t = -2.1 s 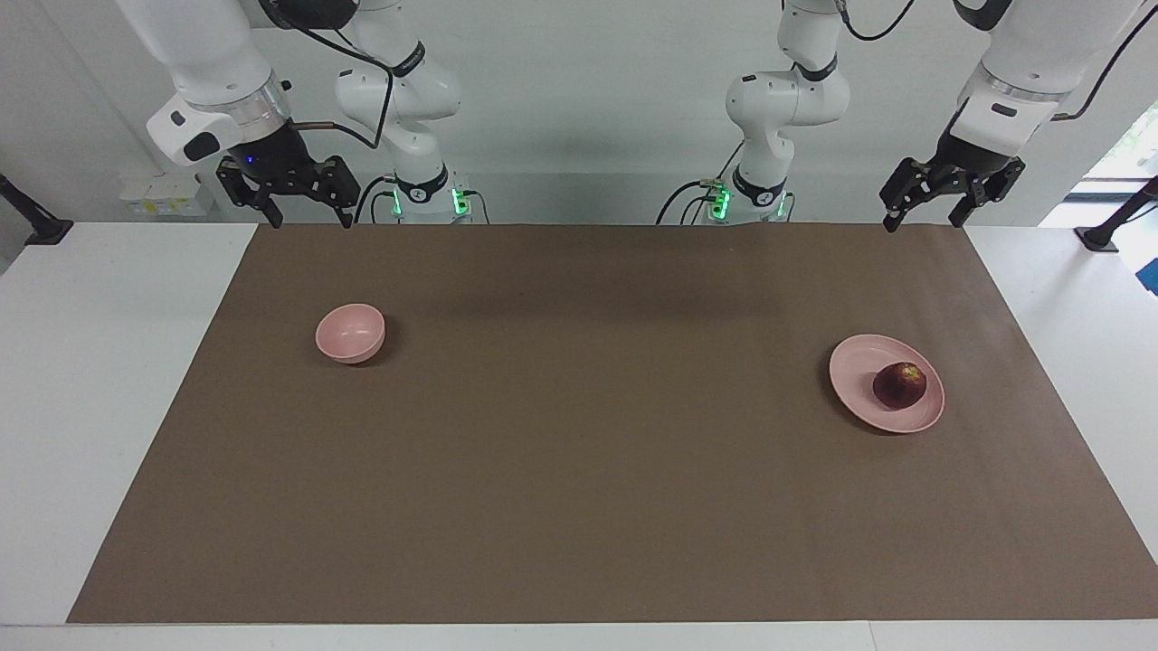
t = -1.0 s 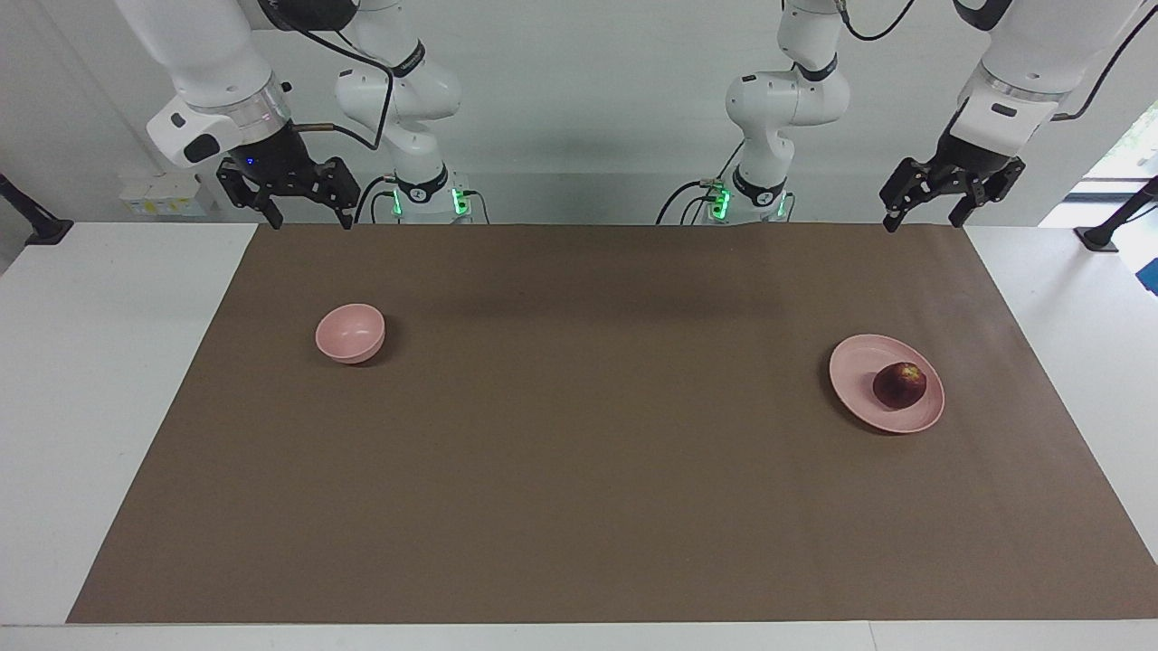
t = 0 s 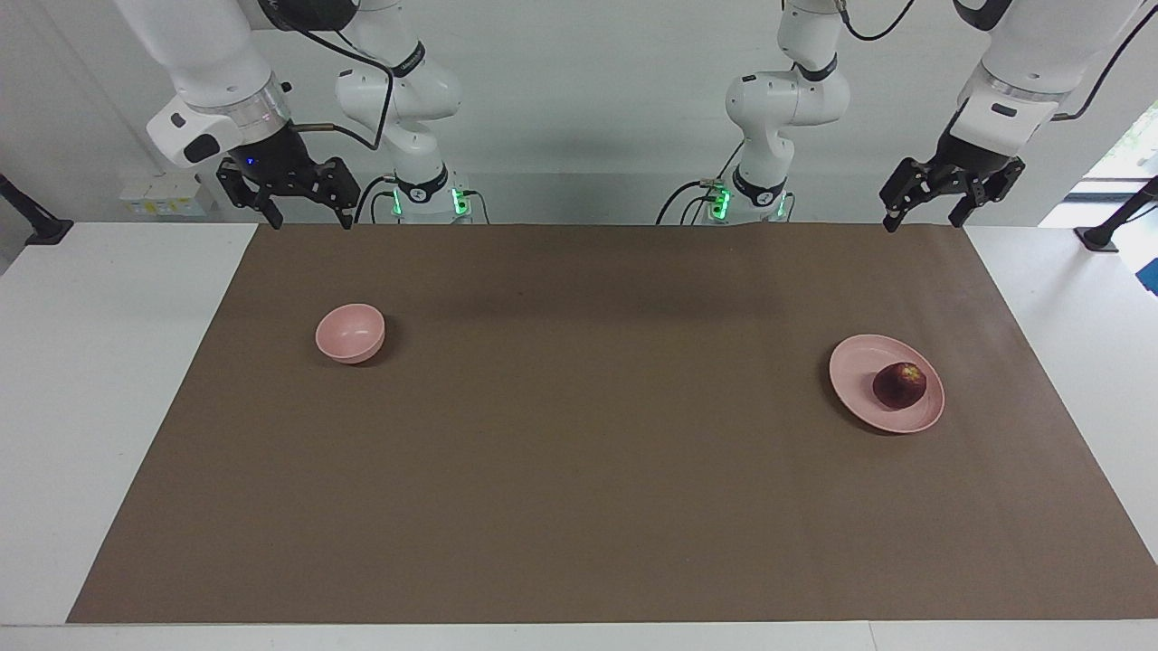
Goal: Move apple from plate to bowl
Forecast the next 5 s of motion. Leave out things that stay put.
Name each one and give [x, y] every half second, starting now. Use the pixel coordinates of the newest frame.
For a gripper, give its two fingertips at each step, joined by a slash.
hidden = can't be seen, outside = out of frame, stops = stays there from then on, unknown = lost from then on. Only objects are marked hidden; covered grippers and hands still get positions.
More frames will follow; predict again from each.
robot's left gripper: [893, 226]/[954, 221] [893, 226]/[954, 221] [893, 226]/[954, 221] [893, 226]/[954, 221] [890, 224]/[951, 219] [890, 225]/[950, 220] [904, 287]/[958, 278] [911, 324]/[962, 316] [898, 369]/[945, 361] [882, 381]/[928, 374] [876, 387]/[921, 379]

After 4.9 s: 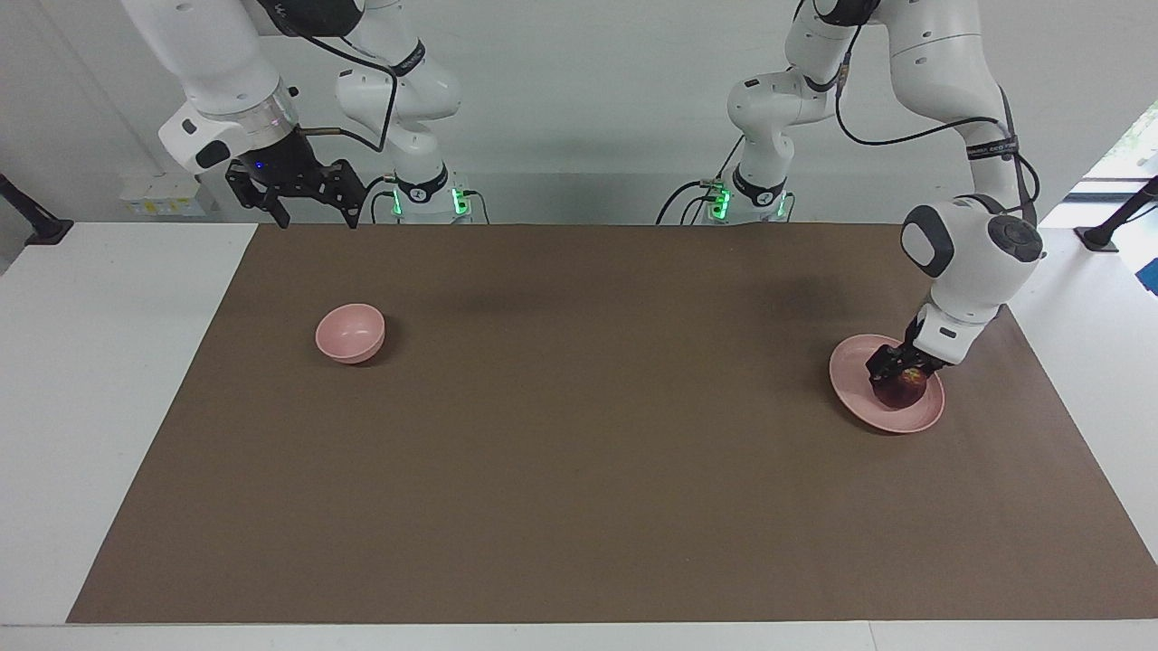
dark red apple: [899, 385] [899, 385] [901, 385] [906, 385] [907, 375] [886, 347] [852, 314] [818, 268] [796, 250] [760, 229] [733, 226]
robot's left gripper: [877, 385]/[922, 378] [871, 389]/[916, 382] [872, 387]/[906, 381] [877, 388]/[911, 382] [888, 382]/[921, 376] [857, 347]/[885, 348] [824, 310]/[845, 321] [795, 251]/[811, 274] [772, 233]/[783, 261] [736, 210]/[748, 241] [708, 207]/[721, 238]
robot's right gripper: [289, 224]/[353, 224] [289, 225]/[352, 225] [284, 231]/[349, 231] [291, 231]/[355, 233] [342, 228]/[398, 233] [427, 215]/[463, 234] [533, 220]/[551, 257] [623, 244]/[627, 288] [685, 228]/[685, 274] [689, 215]/[693, 261] [681, 209]/[692, 254]

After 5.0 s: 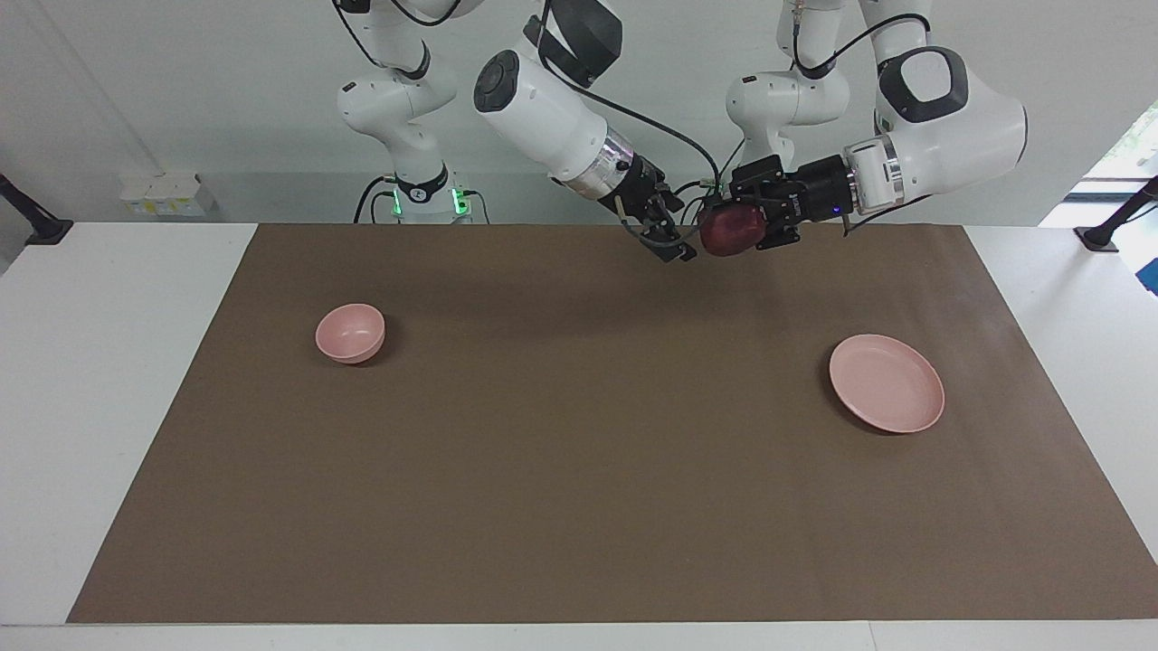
dark red apple: [731, 226] [710, 222] [703, 219] [702, 219] [702, 219] [695, 222] [657, 239] [592, 239] [501, 244] [401, 248] [341, 258]
robot's left gripper: [707, 207]/[720, 238] [687, 204]/[701, 235] [676, 200]/[691, 232] [676, 200]/[691, 232] [677, 199]/[692, 232] [687, 193]/[706, 234] [707, 206]/[739, 237] [780, 238]/[830, 251] [840, 246]/[899, 248] [873, 226]/[935, 226] [877, 235]/[939, 235]
robot's right gripper: [680, 209]/[691, 254] [679, 209]/[691, 253] [683, 207]/[696, 248] [685, 213]/[697, 245] [686, 213]/[698, 244] [684, 217]/[696, 247] [643, 237]/[658, 263] [566, 238]/[589, 257] [480, 253]/[513, 263] [371, 260]/[415, 263] [301, 257]/[350, 259]

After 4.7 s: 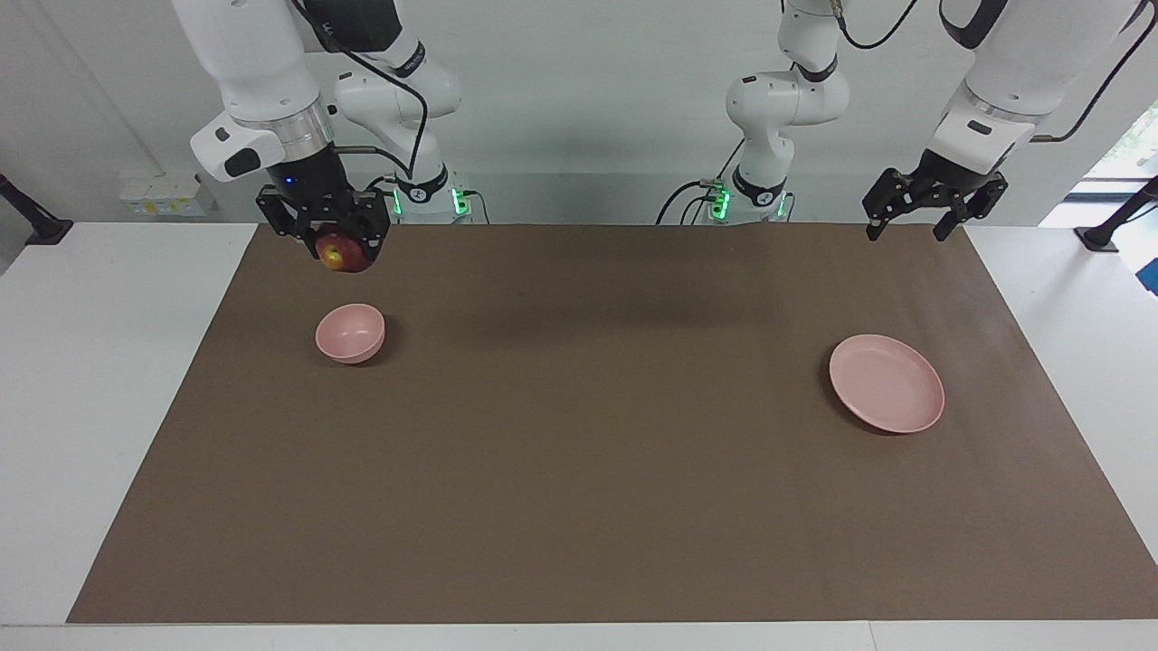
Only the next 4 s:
dark red apple: [346, 244] [336, 272] [338, 306] [345, 328] [348, 334] stops
robot's right gripper: [323, 255]/[371, 257] [299, 267]/[345, 271] [322, 307]/[362, 311] [324, 341]/[360, 345] [328, 340]/[366, 345] [296, 319]/[347, 326] [256, 256]/[316, 262] [245, 226]/[308, 232] [246, 229]/[309, 234]

